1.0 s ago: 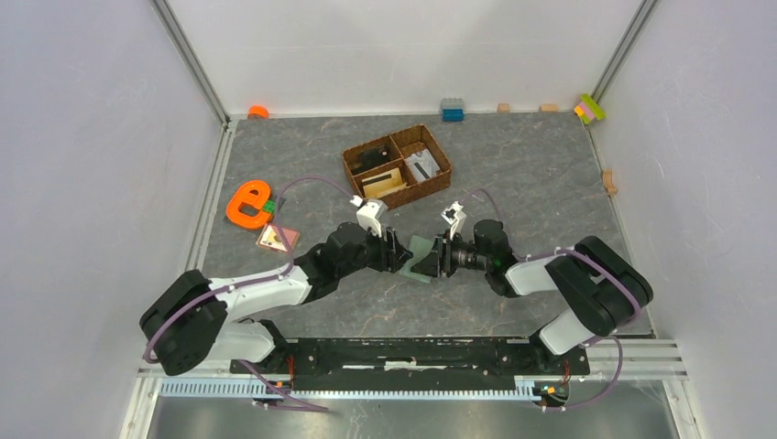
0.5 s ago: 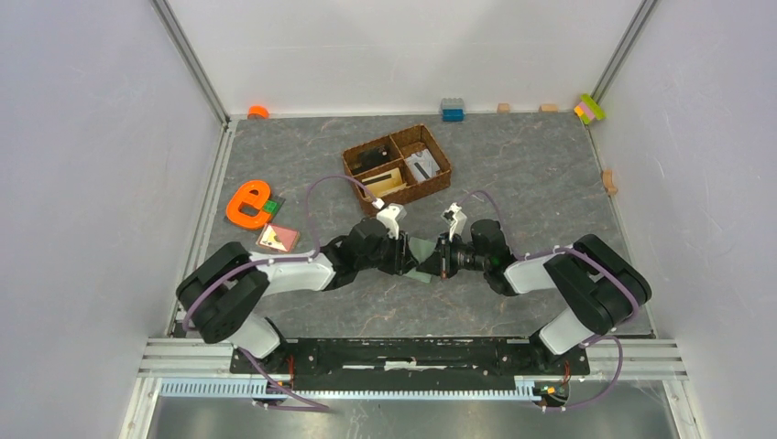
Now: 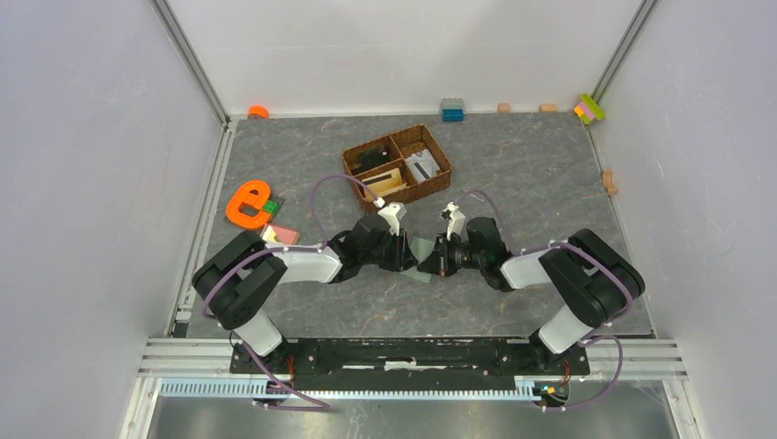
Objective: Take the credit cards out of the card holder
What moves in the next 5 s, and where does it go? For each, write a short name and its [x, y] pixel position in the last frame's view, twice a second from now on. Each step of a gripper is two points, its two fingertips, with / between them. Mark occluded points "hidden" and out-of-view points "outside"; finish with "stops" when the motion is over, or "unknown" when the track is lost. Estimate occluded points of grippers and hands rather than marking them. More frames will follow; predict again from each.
robot's left gripper: [411, 261]/[417, 263] [419, 263]/[419, 263] [420, 263]/[420, 263] [420, 264]/[420, 264] [420, 265]/[420, 265] [408, 247]/[418, 250] [351, 224]/[380, 232] [329, 223]/[361, 230] [330, 223]/[362, 230] [317, 218]/[351, 224] [273, 221]/[307, 218]
robot's right gripper: [419, 266]/[419, 266] [429, 251]/[429, 251] [439, 241]/[439, 241] [444, 249]/[444, 249] [440, 257]/[440, 257] [466, 231]/[479, 228] [498, 231]/[534, 234] [528, 219]/[561, 225] [523, 209]/[560, 212] stops

